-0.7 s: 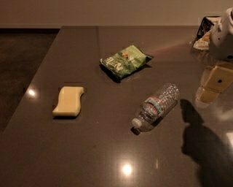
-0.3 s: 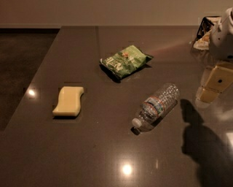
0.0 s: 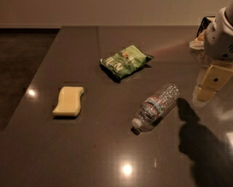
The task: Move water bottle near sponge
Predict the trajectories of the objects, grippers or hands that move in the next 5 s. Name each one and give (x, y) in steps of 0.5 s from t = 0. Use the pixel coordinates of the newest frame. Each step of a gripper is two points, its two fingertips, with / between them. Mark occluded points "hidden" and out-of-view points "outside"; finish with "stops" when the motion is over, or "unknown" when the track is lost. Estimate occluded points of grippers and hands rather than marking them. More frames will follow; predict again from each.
clear plastic water bottle: (157, 105) (157, 105) (157, 105) (157, 105) (156, 105) (155, 105) (154, 104) (143, 99) (132, 93) (122, 90) (114, 92)
robot gripper: (197, 104)/(190, 45) (182, 111)/(167, 55) (179, 115)/(156, 63) (181, 119)/(151, 70) (177, 118)/(150, 78) (170, 115)/(150, 85) (163, 112)/(151, 93) (150, 106)/(142, 89) (137, 100)/(132, 85) (126, 97)/(123, 84) (118, 100)/(116, 86)

